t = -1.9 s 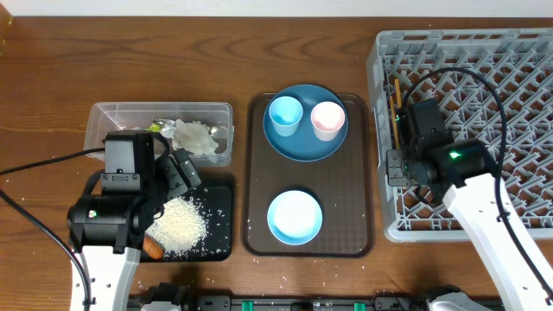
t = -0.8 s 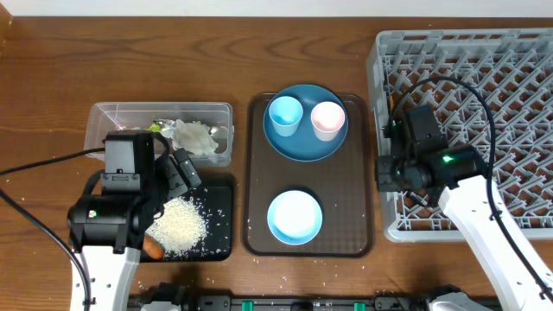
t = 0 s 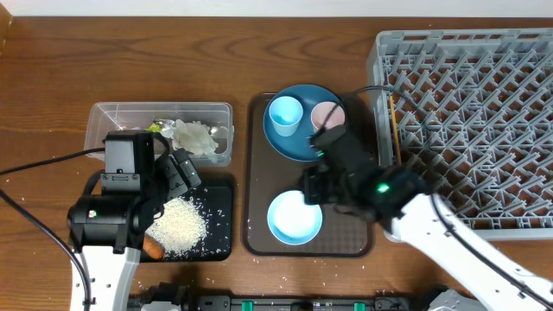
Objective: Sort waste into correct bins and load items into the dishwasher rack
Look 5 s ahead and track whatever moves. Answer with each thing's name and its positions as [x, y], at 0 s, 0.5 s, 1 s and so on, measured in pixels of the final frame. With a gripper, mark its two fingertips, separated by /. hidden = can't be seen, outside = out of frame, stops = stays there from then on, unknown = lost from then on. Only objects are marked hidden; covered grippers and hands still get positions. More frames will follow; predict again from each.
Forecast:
light blue bowl: [295, 217] [295, 217] [294, 217] [291, 218] [288, 218] [284, 219] [282, 219] [286, 222] [303, 206] [355, 162] [398, 144]
robot's right gripper: [295, 183]/[302, 183] [268, 210]/[275, 208] [262, 221]/[270, 219] [259, 225]/[269, 222] [253, 221]/[264, 218] [250, 227]/[261, 224] [254, 235]/[265, 231] [262, 233]/[262, 233] [272, 221]/[272, 221] [349, 163]/[349, 163] [399, 143]/[399, 143]

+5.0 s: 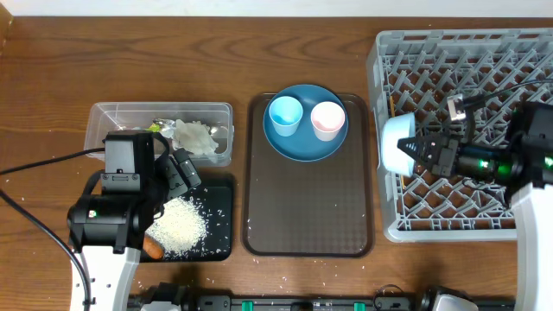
light blue bowl: [398, 144] [397, 151] [405, 160] [397, 174] [417, 180] [420, 179] [418, 176] [417, 173] [416, 169] stops
robot's right gripper: [399, 143]/[399, 143] [403, 148]/[403, 148] [406, 157]/[406, 157] [402, 171]/[402, 171] [422, 178]/[422, 178] [427, 176]/[427, 176] [420, 173]/[420, 173] [411, 181]/[411, 181] [421, 168]/[421, 168] [413, 170]/[413, 170] [416, 169]/[416, 169]

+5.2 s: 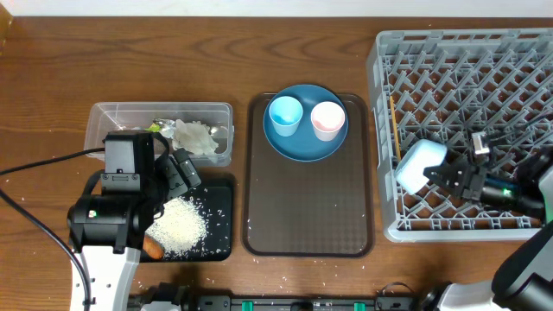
light blue bowl: [421, 166] [424, 188] [423, 199] [423, 199] [426, 199] stops
robot's left gripper: [144, 188]/[186, 165] [144, 188]/[186, 165] [144, 188]/[186, 165] [144, 188]/[186, 165] [144, 188]/[186, 165] [144, 188]/[186, 165] [144, 188]/[186, 165] [144, 188]/[186, 165] [144, 188]/[186, 165] [144, 188]/[186, 165] [177, 149]/[204, 135]
robot's right gripper: [426, 173]/[426, 173] [463, 190]/[463, 192] [480, 181]/[481, 185] [422, 186]/[427, 189] [423, 197]/[428, 198] [450, 198]/[456, 200] [436, 189]/[444, 191] [414, 153]/[422, 156] [367, 141]/[407, 147] stops

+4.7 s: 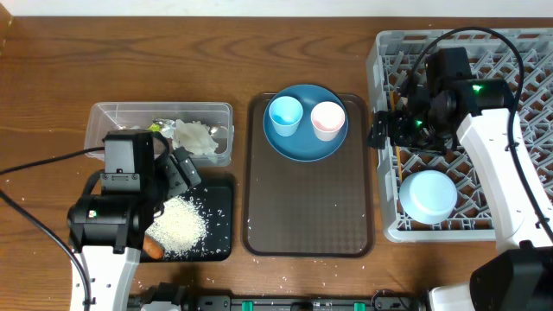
light blue cup: [285, 116] [285, 116] [285, 116] [285, 116] [285, 116] [285, 117] [277, 104] [272, 97] [280, 114] [289, 131] [296, 138]
robot's left gripper: [144, 185]/[186, 162] [215, 146]/[240, 135] [264, 104]/[291, 98] [260, 116]/[279, 111] [262, 117]/[273, 115] [265, 118]/[270, 117] [264, 114]/[265, 114] [247, 93]/[248, 93] [257, 112]/[257, 112] [264, 126]/[265, 126] [273, 134]/[274, 134]
robot's right gripper: [367, 141]/[407, 147] [367, 141]/[407, 147] [367, 141]/[407, 147] [367, 141]/[407, 147] [367, 141]/[407, 147] [367, 141]/[407, 147] [367, 141]/[407, 147] [367, 141]/[407, 147] [367, 140]/[407, 146] [356, 143]/[392, 147] [358, 148]/[361, 150]

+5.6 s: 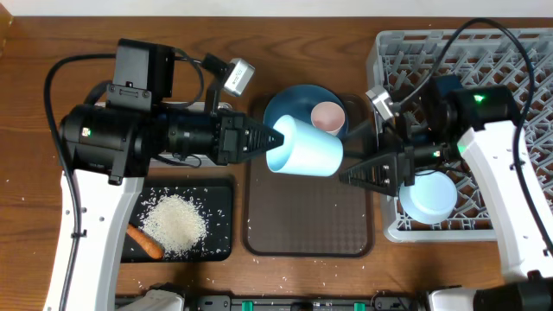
light blue cup: [304, 147] [306, 139] [317, 145] [323, 148] [322, 149] [322, 150] [321, 152] [320, 154] [332, 143] [353, 127] [384, 124]
robot's left gripper: [280, 139]/[280, 139] [289, 134]/[290, 134] [302, 140]/[302, 140] [302, 139]/[302, 140] [302, 138]/[302, 139] [297, 145]/[298, 145] [284, 149]/[292, 150] [267, 136]/[278, 138] [237, 128]/[259, 131] [223, 125]/[263, 132] [222, 125]/[265, 132]
robot's right gripper: [341, 177]/[330, 151] [342, 182]/[330, 144] [342, 179]/[330, 141] [341, 177]/[330, 140] [331, 175]/[322, 148] [330, 174]/[322, 148] [331, 172]/[323, 146] [330, 172]/[324, 147] [331, 165]/[331, 142] [360, 137]/[380, 129] [393, 130]/[420, 126]

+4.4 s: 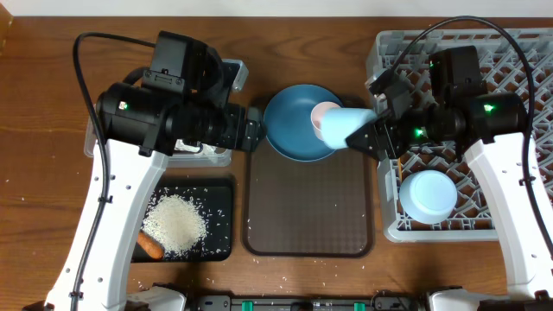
light blue cup: [347, 128] [378, 125] [409, 122] [416, 124] [417, 127] [417, 130] [416, 130] [414, 133] [410, 138] stops
robot's right gripper: [351, 140]/[368, 129] [389, 131]/[415, 126] [407, 127]/[435, 126] [404, 132]/[430, 131] [413, 133]/[439, 134] [411, 134]/[437, 135] [410, 134]/[435, 135] [408, 135]/[438, 136] [402, 135]/[443, 138] stops

